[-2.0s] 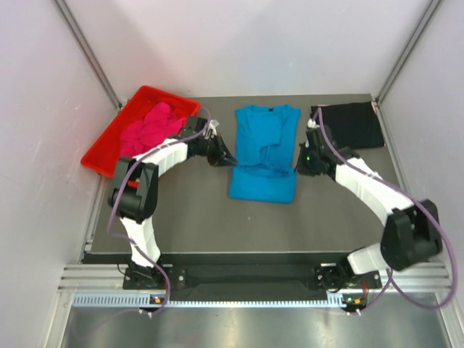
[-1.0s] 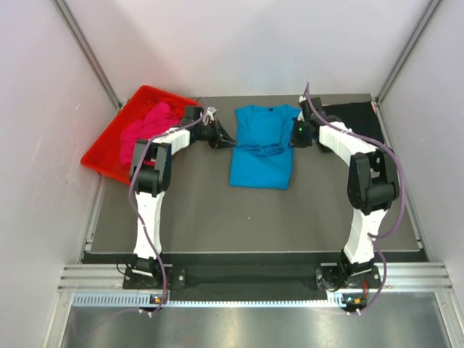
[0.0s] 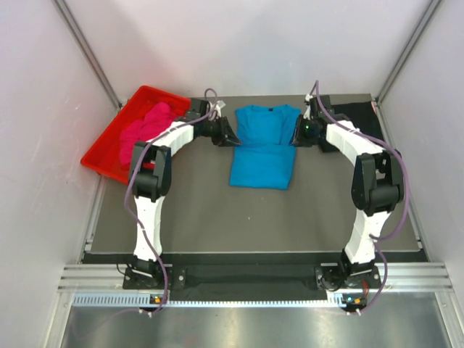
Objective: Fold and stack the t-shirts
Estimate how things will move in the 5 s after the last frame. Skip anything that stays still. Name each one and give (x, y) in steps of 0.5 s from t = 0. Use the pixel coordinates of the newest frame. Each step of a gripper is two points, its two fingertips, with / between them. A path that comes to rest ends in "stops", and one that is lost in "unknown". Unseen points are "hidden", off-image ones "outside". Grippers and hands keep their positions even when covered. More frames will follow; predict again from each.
blue t-shirt: (265, 146) (265, 146) (265, 146) (265, 146) (265, 146) (264, 150) (264, 161) (268, 166) stops
robot's left gripper: (239, 144)/(241, 143) (241, 145)/(243, 144) (226, 139)/(228, 137) (227, 177)/(231, 175) (229, 180)/(232, 178) (229, 186)/(229, 186) (226, 201)/(226, 201) (224, 197)/(226, 196) (243, 160)/(244, 159) (243, 161)/(244, 160) (240, 163)/(242, 162)
robot's right gripper: (289, 145)/(293, 145) (289, 147)/(294, 148) (288, 163)/(298, 166) (284, 182)/(293, 185) (281, 187)/(288, 190) (286, 194)/(286, 194) (290, 208)/(290, 208) (293, 220)/(299, 221) (273, 183)/(275, 184) (277, 196)/(280, 197) (283, 210)/(286, 210)

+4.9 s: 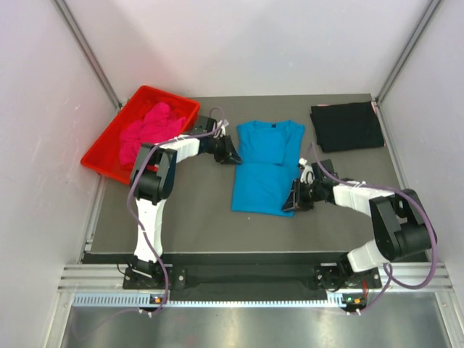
blue t-shirt: (268, 167) (268, 167) (268, 167) (268, 167) (268, 167) (268, 167) (268, 168) (268, 177) (268, 181) (269, 176) (269, 166)
robot's left gripper: (241, 162)/(242, 162) (235, 162)/(237, 162) (225, 177)/(229, 176) (226, 201)/(230, 199) (230, 206)/(234, 204) (232, 207)/(236, 205) (234, 209)/(234, 209) (232, 220)/(232, 220) (234, 224)/(234, 224) (238, 203)/(238, 203) (239, 161)/(239, 161)
robot's right gripper: (283, 209)/(285, 210) (291, 214)/(295, 214) (295, 211)/(306, 214) (290, 209)/(300, 213) (287, 210)/(293, 213) (287, 211)/(293, 213) (290, 214)/(292, 215) (298, 225)/(298, 225) (302, 230)/(302, 230) (303, 210)/(303, 210) (300, 170)/(300, 170)

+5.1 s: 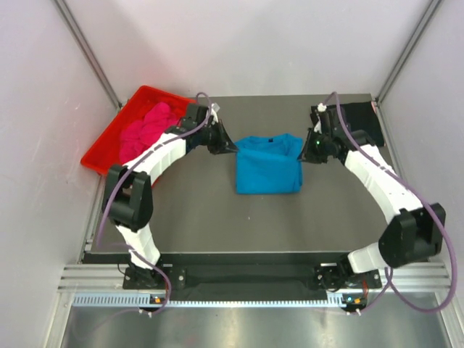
blue t-shirt: (269, 164) (267, 159) (265, 154) (264, 154) (264, 156) (266, 161) stops
robot's left gripper: (238, 150)/(238, 150) (244, 127)/(244, 127) (240, 125)/(240, 124) (228, 119)/(231, 117) (249, 136)/(250, 135) (242, 137)/(245, 136) (244, 134)/(248, 133) (249, 137)/(253, 136) stops
robot's right gripper: (300, 159)/(300, 159) (294, 139)/(294, 139) (293, 134)/(300, 136) (289, 150)/(298, 152) (288, 176)/(290, 177) (288, 187)/(293, 189) (299, 165)/(303, 166) (297, 165)/(300, 166) (295, 160)/(298, 161) stops

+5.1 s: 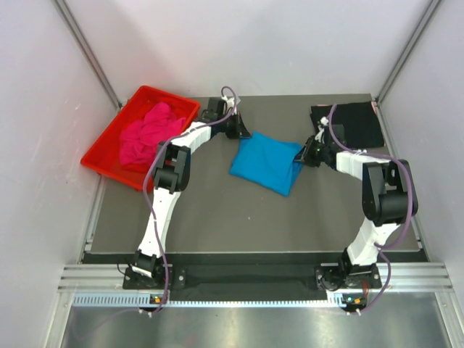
robot's right gripper: (294, 159)/(295, 160) (301, 169)/(301, 169) (298, 158)/(299, 159) (295, 155)/(297, 157) (294, 155)/(294, 155) (298, 158)/(298, 158) (301, 159)/(301, 159) (298, 156)/(302, 159) (297, 149)/(300, 152) (301, 149)/(301, 149) (296, 151)/(302, 155)

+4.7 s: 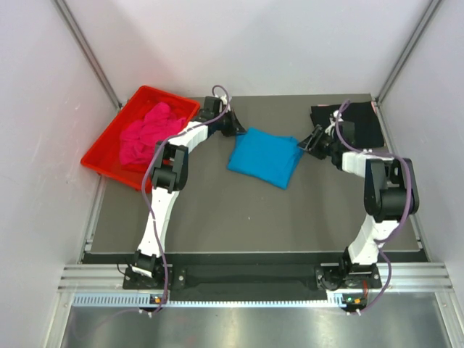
robot's left gripper: (245, 132)/(245, 132) (245, 132)/(245, 132) (245, 132)/(245, 132) (242, 131)/(244, 130) (245, 131)/(248, 131) (244, 150)/(247, 150) (238, 158)/(241, 158) (232, 147)/(235, 146) (248, 145)/(250, 144) (239, 135)/(241, 134) (228, 131)/(230, 130)
robot's right gripper: (298, 145)/(304, 149) (292, 158)/(296, 161) (294, 168)/(294, 168) (295, 165)/(299, 167) (278, 171)/(280, 172) (277, 177)/(280, 178) (260, 168)/(261, 168) (267, 169)/(269, 169) (289, 160)/(290, 161) (298, 159)/(301, 161) (298, 150)/(300, 151)

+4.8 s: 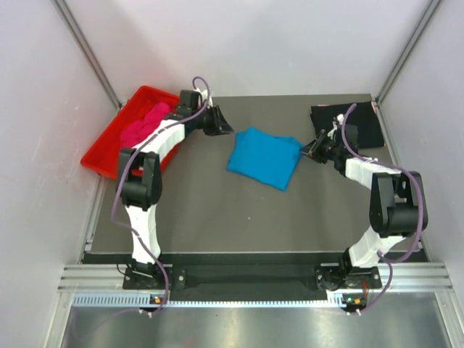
blue t-shirt: (265, 158) (265, 158) (265, 158) (265, 158) (265, 158) (265, 158) (265, 158) (273, 152) (303, 135) (333, 121) (343, 118)
robot's left gripper: (230, 132)/(233, 131) (221, 143)/(224, 143) (219, 164)/(222, 163) (222, 151)/(228, 149) (225, 144)/(231, 143) (227, 152)/(232, 151) (230, 156)/(235, 155) (233, 162)/(238, 162) (235, 165)/(240, 165) stops
robot's right gripper: (300, 150)/(302, 151) (298, 152)/(300, 153) (298, 141)/(311, 148) (291, 150)/(307, 158) (286, 146)/(303, 152) (285, 147)/(301, 151) (291, 152)/(293, 152) (298, 140)/(298, 140) (317, 120)/(317, 120) (351, 93)/(351, 93) (368, 106)/(368, 106)

